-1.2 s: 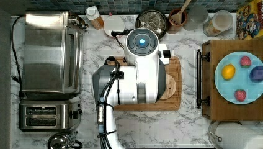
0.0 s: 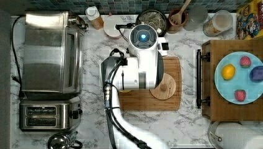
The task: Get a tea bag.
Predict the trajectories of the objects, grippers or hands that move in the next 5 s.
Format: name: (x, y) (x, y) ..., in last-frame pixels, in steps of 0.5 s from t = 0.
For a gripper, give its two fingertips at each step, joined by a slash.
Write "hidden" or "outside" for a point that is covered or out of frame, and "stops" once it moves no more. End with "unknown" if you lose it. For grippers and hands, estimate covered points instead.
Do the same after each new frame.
gripper: (144, 61)/(141, 58) (151, 52)/(148, 49) (163, 43)/(154, 35) (165, 28)/(150, 14) (164, 32)/(150, 19) (163, 33)/(150, 21) (157, 29)/(153, 25) (158, 28)/(155, 26) (157, 29)/(155, 26) (158, 22)/(154, 19) (154, 27)/(151, 24)

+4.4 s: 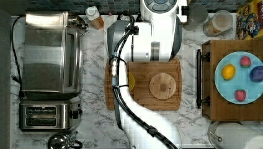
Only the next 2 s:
gripper: (157, 24)/(154, 21) (156, 23)/(152, 20) (147, 43)/(143, 40) (146, 60)/(142, 57) (148, 63)/(144, 60)

